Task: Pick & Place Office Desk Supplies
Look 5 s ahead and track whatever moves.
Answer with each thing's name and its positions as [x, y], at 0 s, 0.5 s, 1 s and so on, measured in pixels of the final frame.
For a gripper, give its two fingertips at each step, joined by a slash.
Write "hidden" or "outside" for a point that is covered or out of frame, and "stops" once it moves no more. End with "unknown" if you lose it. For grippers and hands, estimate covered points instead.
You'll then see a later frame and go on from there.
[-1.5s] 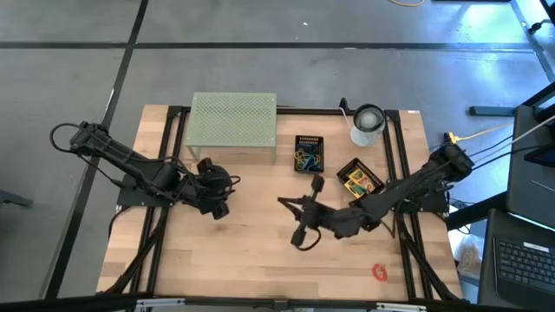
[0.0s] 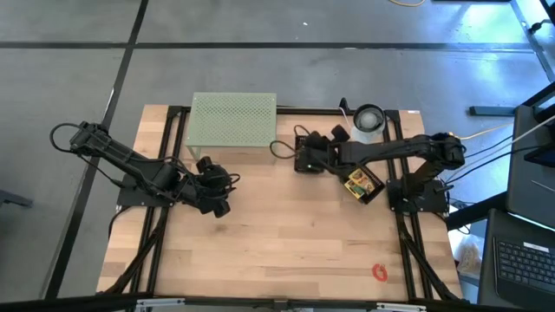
red coiled band: [380, 273] [380, 273] [380, 273] [380, 273] [380, 273] hidden hidden hidden hidden [313, 217] [295, 192]
robot's right gripper: [315, 141]/[315, 140] [313, 143]/[318, 139] [309, 154]/[317, 147] [329, 230]/[333, 223] [355, 269]/[363, 264] [370, 280]/[377, 274] [376, 277]/[382, 270] [374, 277]/[378, 274] [366, 272]/[366, 272] [323, 235]/[323, 235] [297, 192]/[298, 192]

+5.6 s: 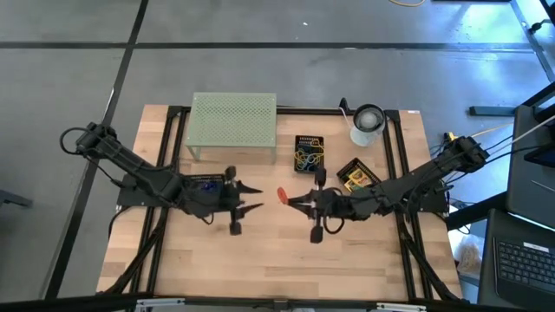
red coiled band: [282, 196] [282, 222] [282, 222] [282, 222] [283, 221] [284, 221] [282, 223] [280, 224] [278, 221] [261, 207] [220, 187]
robot's left gripper: [262, 193]/[263, 203] [268, 201]/[268, 219] [282, 207]/[280, 224] [280, 216]/[280, 218] [280, 218]/[280, 219] [280, 216]/[278, 228] [281, 214]/[278, 228] [283, 221]/[282, 228] [282, 224]/[282, 226] [268, 207]/[268, 208] [208, 183]/[208, 184]
robot's right gripper: [285, 200]/[285, 200] [286, 227]/[286, 226] [286, 226]/[286, 225] [285, 227]/[285, 227] [285, 227]/[285, 227] [285, 227]/[285, 227] [286, 230]/[286, 230] [285, 226]/[284, 226] [284, 227]/[283, 221] [302, 222]/[300, 206] [303, 216]/[304, 202]

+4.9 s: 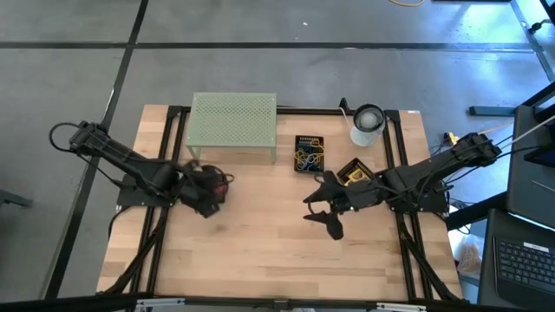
red coiled band: [220, 187] hidden hidden hidden hidden hidden hidden hidden hidden hidden [232, 195]
black basket with blue and green items: [205, 189] [205, 189] [205, 189] [205, 189] [205, 189] [205, 189] [205, 189] [205, 189] [216, 193] [227, 196] [238, 200]
robot's left gripper: [219, 188]/[220, 189] [199, 182]/[200, 183] [201, 183]/[202, 184] [201, 184]/[203, 187] [207, 184]/[212, 191] [219, 195]/[223, 203] [221, 195]/[224, 204] [218, 202]/[220, 210] [229, 216]/[229, 216] [238, 227]/[237, 228] [240, 218]/[240, 220]

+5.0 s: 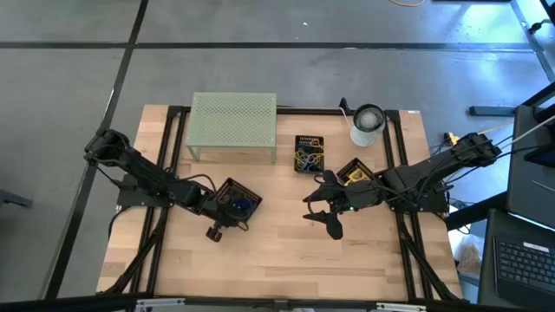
red coiled band: [232, 195] hidden hidden hidden hidden hidden hidden [268, 154] [238, 123] [215, 115] [205, 114]
black basket with blue and green items: [238, 200] [238, 200] [238, 200] [238, 200] [238, 200] [245, 196] [262, 186] [262, 161] [234, 126] [210, 119] [199, 117]
robot's left gripper: [240, 218]/[240, 220] [244, 217]/[241, 224] [256, 206]/[258, 215] [252, 200]/[259, 209] [251, 203]/[258, 212] [249, 215]/[250, 217] [259, 219]/[259, 219] [266, 186]/[266, 186] [230, 142]/[230, 142] [209, 140]/[209, 141] [199, 138]/[199, 139]

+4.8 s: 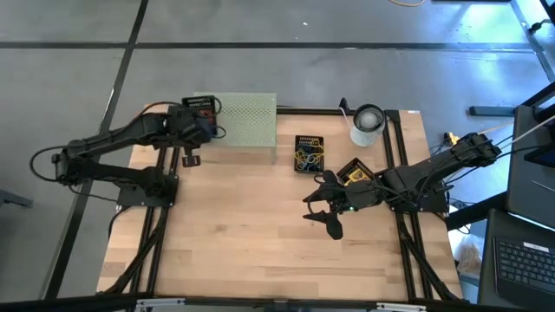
robot's left gripper: [201, 138]/[201, 138] [196, 137]/[196, 138] [195, 135]/[196, 138] [196, 128]/[197, 136] [192, 115]/[194, 124] [219, 128]/[221, 136] [240, 168]/[239, 176] [249, 182]/[248, 190] [254, 186]/[254, 194] [254, 188]/[254, 197] [254, 191]/[253, 200]
robot's right gripper: [303, 217]/[303, 202] [303, 217]/[303, 202] [303, 217]/[303, 202] [303, 217]/[303, 202] [303, 217]/[303, 202] [303, 217]/[303, 202] [302, 213]/[303, 198] [300, 210]/[302, 195] [315, 199]/[315, 185] [314, 181]/[315, 170] [316, 175]/[316, 170]

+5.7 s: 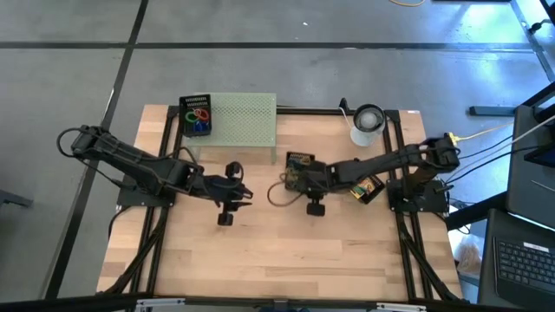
black basket with rubber bands: [299, 172] [283, 187] [270, 192] stops
yellow rubber band: [306, 166] [289, 181] hidden hidden hidden hidden [271, 187] hidden hidden hidden hidden
robot's left gripper: [253, 194]/[252, 203] [251, 198]/[250, 207] [249, 204]/[247, 212] [245, 210]/[243, 219] [246, 208]/[244, 218] [247, 204]/[245, 215] [255, 190]/[254, 202] [271, 178]/[269, 189] [278, 172]/[274, 182] stops
robot's right gripper: [307, 190]/[307, 190] [294, 206]/[294, 205] [280, 213]/[280, 212] [276, 211]/[276, 205] [280, 211]/[280, 198] [291, 206]/[289, 194] [295, 195]/[295, 184] [295, 192]/[297, 182] [293, 190]/[295, 179] stops

